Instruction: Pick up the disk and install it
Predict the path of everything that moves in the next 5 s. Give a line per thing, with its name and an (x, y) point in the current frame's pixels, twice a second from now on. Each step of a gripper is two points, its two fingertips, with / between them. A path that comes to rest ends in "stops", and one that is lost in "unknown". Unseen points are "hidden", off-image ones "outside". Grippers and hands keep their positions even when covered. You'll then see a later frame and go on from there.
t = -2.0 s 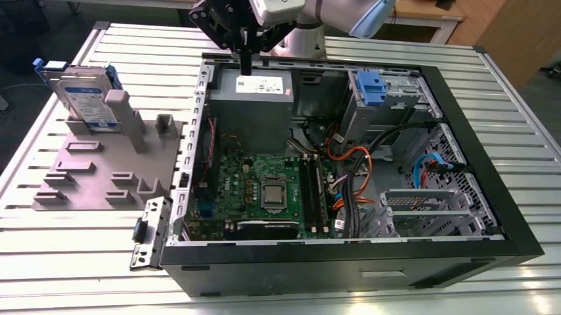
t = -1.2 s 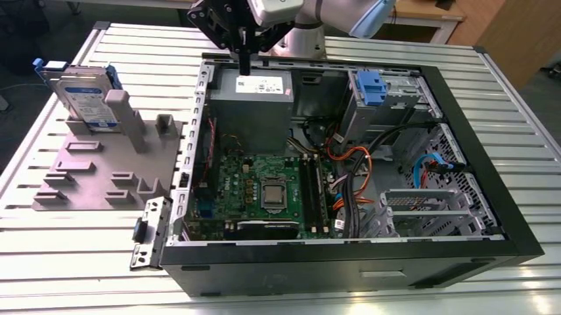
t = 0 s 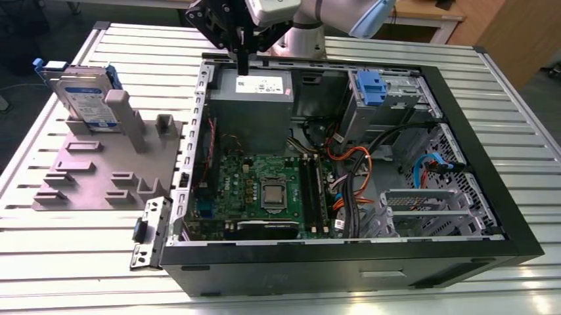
gripper: (246, 71)/(246, 71) (245, 71)/(244, 71) (244, 71)/(244, 71) (241, 71)/(240, 71) (235, 71)/(235, 70) (234, 70)/(234, 70) (233, 70)/(233, 70) (232, 70)/(231, 70) stops

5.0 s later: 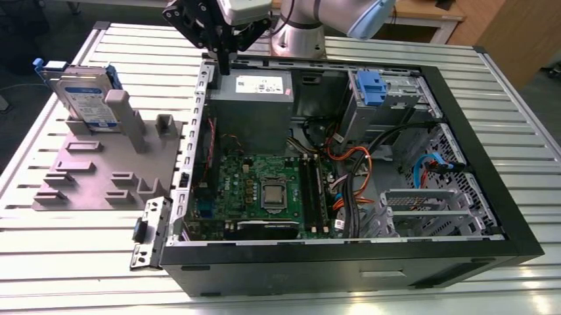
gripper: (228, 70)/(227, 70) (226, 70)/(226, 70) (223, 70)/(223, 70) (218, 70)/(217, 70) (211, 69)/(210, 69) (207, 69)/(207, 69) (207, 69)/(207, 69) (207, 69)/(206, 69) (204, 69)/(203, 69) (198, 69)/(197, 69) (192, 69)/(192, 69)

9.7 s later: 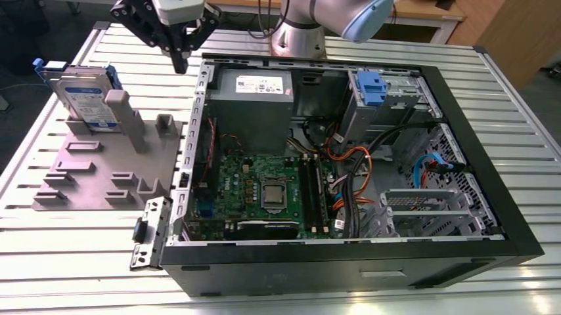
gripper: (184, 69)/(184, 69) (184, 69)/(183, 69) (183, 69)/(183, 69) (183, 70)/(183, 70) (183, 70)/(183, 70) (182, 68)/(182, 68) (178, 67)/(177, 67) (165, 67)/(165, 67) (158, 67)/(157, 67) stops

